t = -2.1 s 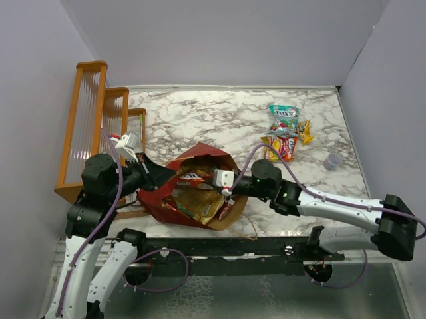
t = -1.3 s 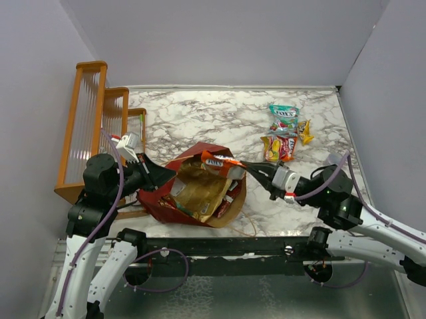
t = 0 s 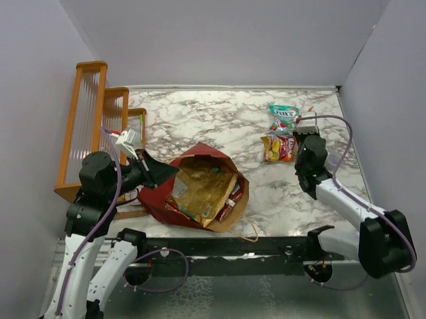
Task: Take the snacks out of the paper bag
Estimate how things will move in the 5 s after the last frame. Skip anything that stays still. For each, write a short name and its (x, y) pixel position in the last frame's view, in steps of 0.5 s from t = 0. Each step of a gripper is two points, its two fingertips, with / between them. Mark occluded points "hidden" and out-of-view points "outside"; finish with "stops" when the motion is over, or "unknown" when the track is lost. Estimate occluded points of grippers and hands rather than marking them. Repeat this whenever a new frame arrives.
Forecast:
red paper bag: (195, 189) (196, 191) (198, 199) stops
orange Fox's candy packet: (308, 125) (300, 147) (300, 150) stops
gold snack bag: (205, 193) (208, 198) (208, 207) (207, 208) (206, 208) (205, 208) (205, 206) (216, 199) (235, 170) (248, 111) (245, 85)
small red snack packet: (176, 203) (177, 208) (175, 213) (174, 213) (174, 213) (173, 213) (172, 213) stops
red Doritos bag: (222, 201) (224, 205) (223, 214) (222, 215) (222, 215) (221, 215) (220, 215) stops
robot's left gripper: (178, 167)/(179, 167) (185, 178)/(186, 178) (184, 184)/(184, 184) (182, 186)/(183, 186) (182, 184)/(182, 185) (181, 185)/(181, 185) (181, 184)/(181, 184) (178, 183)/(178, 183) (174, 180)/(174, 180) stops
robot's right gripper: (312, 127)/(313, 127) (286, 143)/(290, 142) (270, 141)/(284, 131) (237, 217)/(232, 196) (222, 231)/(213, 219) (223, 217)/(215, 210) (210, 206)/(209, 205) (213, 194)/(213, 193) (241, 144)/(242, 142) (266, 67)/(268, 67) (246, 71)/(247, 71)

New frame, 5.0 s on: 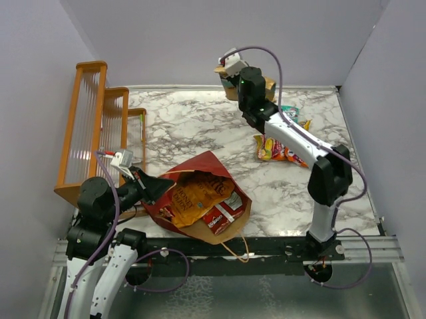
gold snack bag: (245, 85) (237, 103) (252, 116) (255, 124) stops
orange Honey Dijon chip bag: (199, 199) (199, 199) (199, 199) (199, 200) (199, 200) (199, 200) (198, 201) (195, 200) (191, 200) (194, 207) (208, 207)
small red snack packet: (171, 210) (171, 210) (171, 210) (171, 210) (171, 210) (171, 210) (171, 210) (171, 209) (169, 206) (168, 203) (173, 197)
robot's right gripper: (246, 70)/(247, 70) (234, 87)/(234, 86) (258, 126)/(261, 116) (264, 135)/(277, 120) (258, 190)/(259, 168) (225, 216)/(219, 198) (212, 217)/(205, 203) (204, 210)/(198, 199) (195, 197)/(195, 196) (201, 199)/(201, 197) (224, 191)/(224, 189)

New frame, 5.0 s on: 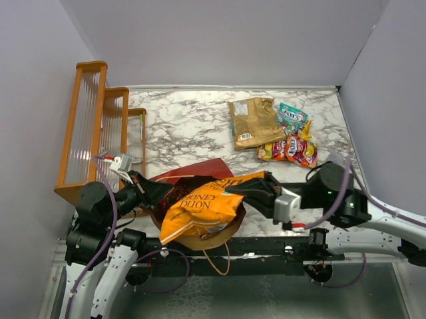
orange Honey Dijon chip bag: (208, 207) (235, 152) (253, 96) (274, 107) (266, 124) stops
small red snack packet: (173, 197) (174, 197) (174, 197) (174, 197) (174, 197) (174, 197) (174, 198) (173, 199) (173, 199) (176, 198) (187, 198)
robot's right gripper: (225, 191)/(225, 189) (238, 130)/(239, 128) (258, 81)/(259, 80) (270, 101)/(271, 100) (253, 146)/(261, 137) (238, 178)/(241, 161) (199, 224)/(192, 208) (182, 213)/(174, 198) (178, 208)/(173, 195) (177, 196)/(177, 193) (185, 192)/(184, 191)

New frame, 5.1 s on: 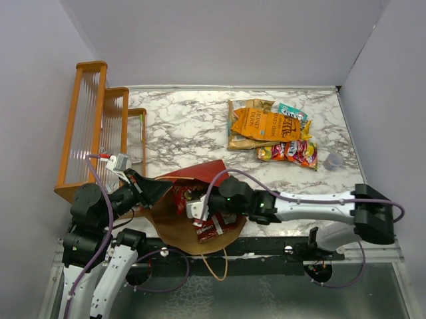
small red snack packet: (189, 198) (204, 202) (224, 163) (252, 112) (261, 117) (263, 123) stops
robot's right gripper: (191, 196)/(191, 194) (214, 209)/(214, 207) (225, 163)/(225, 161) (252, 118)/(253, 117) (265, 118)/(266, 118) (257, 132)/(267, 126) (254, 149)/(266, 137) (239, 181)/(242, 160) (217, 245)/(207, 225) (205, 257)/(196, 241) (211, 243)/(205, 230)

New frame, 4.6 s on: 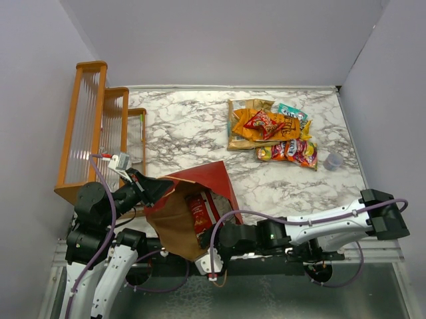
red paper bag: (194, 210) (195, 207) (194, 206) (193, 212) (194, 207) (195, 207) (195, 207) (195, 207) (195, 206) (195, 196) (207, 162)
small red snack packet: (264, 124) (264, 124) (264, 124) (264, 124) (264, 124) hidden hidden (264, 124) (259, 127) (256, 129) (256, 129)
red Doritos bag: (213, 217) (212, 213) (211, 212) (203, 223) (208, 200) (245, 135) (267, 117) (287, 104) (286, 113) (282, 121) (283, 121)
robot's left gripper: (172, 180)/(173, 180) (173, 180)/(173, 180) (173, 181)/(173, 181) (173, 181)/(173, 181) (172, 181)/(172, 181) (172, 181)/(172, 181) (171, 182)/(172, 182) (171, 180)/(172, 180) (172, 179)/(172, 179) (185, 148)/(185, 148) (193, 109)/(193, 109)
robot's right gripper: (208, 254)/(199, 238) (212, 240)/(206, 228) (203, 222)/(203, 221) (196, 217)/(196, 216) (192, 200)/(192, 198) (237, 104)/(238, 102) (272, 90)/(273, 89) (301, 66)/(302, 65) (272, 130)/(273, 130) (266, 139)/(278, 130) (265, 128)/(282, 116)

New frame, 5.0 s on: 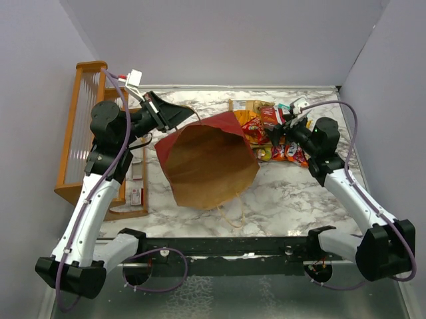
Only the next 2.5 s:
red paper bag: (207, 161) (203, 179) (219, 184) (224, 171) (212, 167) (210, 167)
robot's left gripper: (193, 108)/(193, 108) (203, 117)/(203, 117) (223, 122)/(223, 122) (196, 136)/(196, 136) (163, 145)/(176, 135) (118, 129)/(143, 119)
robot's right gripper: (265, 128)/(282, 116) (266, 123)/(286, 111) (266, 124)/(287, 113) (267, 126)/(288, 116) (277, 110)/(299, 102) (300, 108)/(328, 97)

